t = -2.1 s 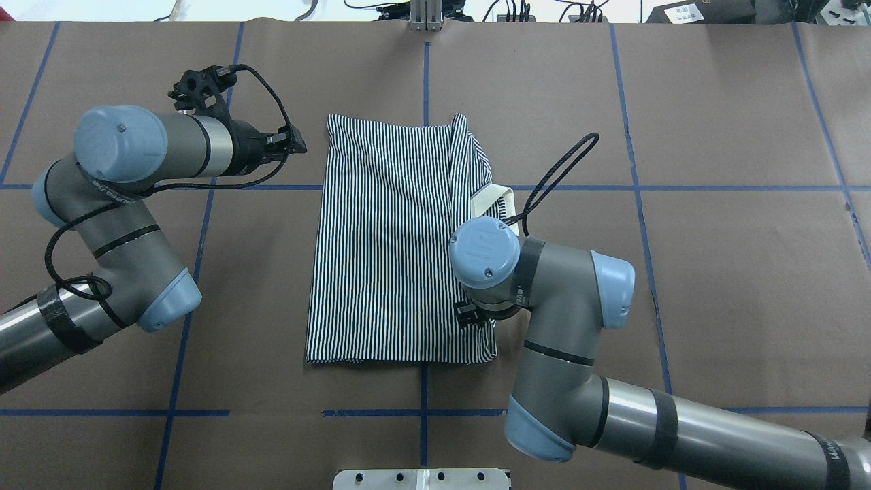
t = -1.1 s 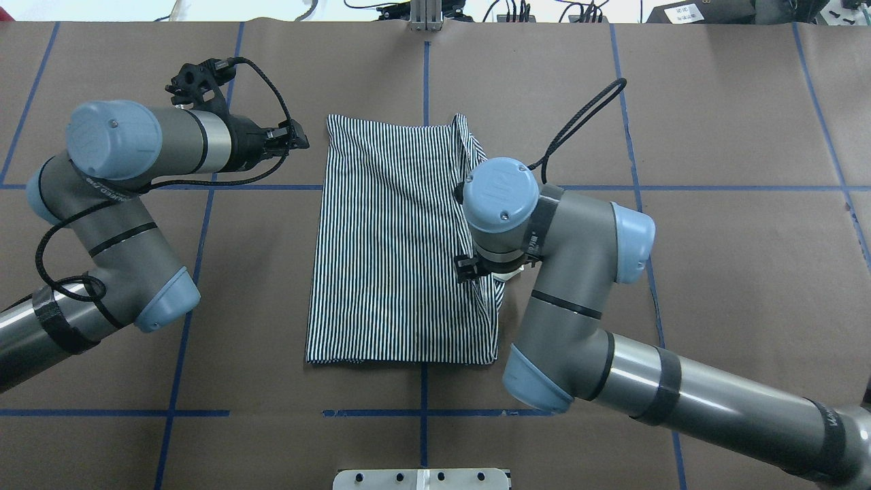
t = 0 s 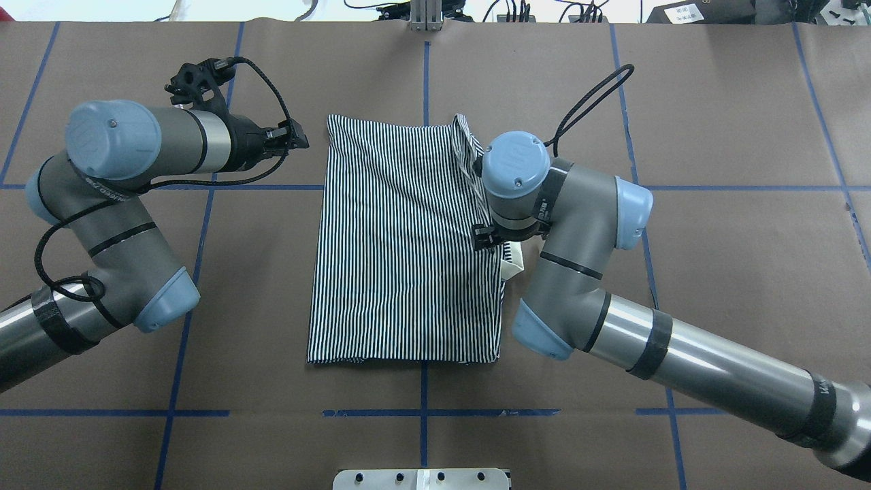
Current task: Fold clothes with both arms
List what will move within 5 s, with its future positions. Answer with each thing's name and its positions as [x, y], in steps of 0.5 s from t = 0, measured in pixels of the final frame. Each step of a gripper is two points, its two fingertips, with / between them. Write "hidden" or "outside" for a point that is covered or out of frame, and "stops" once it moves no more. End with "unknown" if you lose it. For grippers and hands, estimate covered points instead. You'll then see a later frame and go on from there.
robot's left gripper: [288, 149]/[307, 142] [288, 149]/[307, 142] [289, 148]/[308, 140] [288, 147]/[307, 140] [289, 147]/[308, 140] [289, 147]/[308, 139] [289, 146]/[308, 139] [287, 149]/[306, 140] [296, 229]/[318, 215] [312, 318]/[336, 301] [304, 344]/[330, 327]
robot's right gripper: [494, 248]/[541, 236] [511, 235]/[561, 223] [473, 280]/[523, 287] [455, 316]/[494, 343] [462, 323]/[495, 351] [467, 326]/[496, 350] [475, 335]/[486, 344] [478, 336]/[480, 338] [475, 332]/[477, 333] stops

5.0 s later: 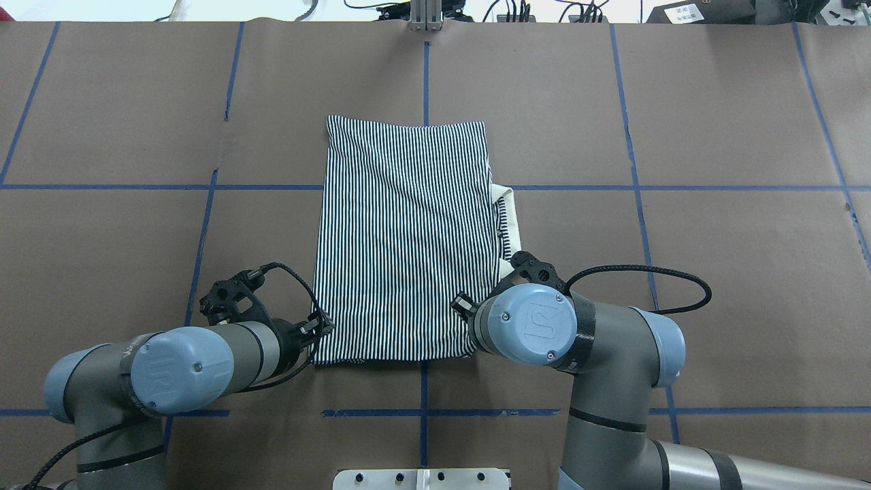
striped shirt with white collar: [408, 244] [408, 244] [408, 244] [408, 244] [409, 244] [414, 257] [417, 263] [416, 248] [415, 233] [414, 222] [414, 217]
robot's left gripper: [304, 344]/[330, 327] [307, 356]/[330, 342] [307, 360]/[327, 347] [306, 361]/[325, 348] [315, 357]/[320, 354] [327, 358]/[328, 357] [334, 356]/[335, 356] [326, 266]/[326, 266] [324, 222]/[324, 221] [320, 153]/[322, 152] [311, 138]/[330, 129]
robot's right gripper: [477, 327]/[478, 329] [476, 327]/[478, 328] [476, 327]/[478, 328] [476, 327]/[478, 328] [476, 326]/[478, 328] [480, 329]/[482, 331] [502, 315]/[504, 316] [482, 217]/[483, 219] [465, 188]/[466, 189] [458, 151]/[462, 155] [456, 103]/[485, 133]

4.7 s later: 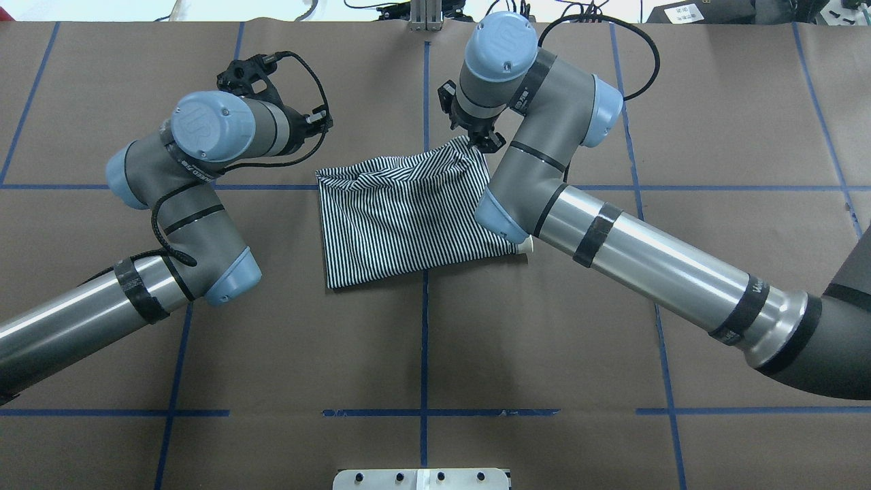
robot's left gripper: [308, 138]/[323, 130] [331, 150]/[340, 145] [383, 192]/[383, 192] [393, 192]/[393, 192] [365, 148]/[365, 148] [332, 113]/[332, 113] [227, 97]/[228, 97] [62, 55]/[62, 55] outside outside outside
robot's right gripper: [456, 127]/[470, 144] [458, 99]/[492, 134] [469, 105]/[505, 138] [470, 105]/[507, 139] [472, 107]/[509, 141] [494, 102]/[531, 135] [596, 108]/[641, 125] [748, 105]/[797, 107] outside outside outside

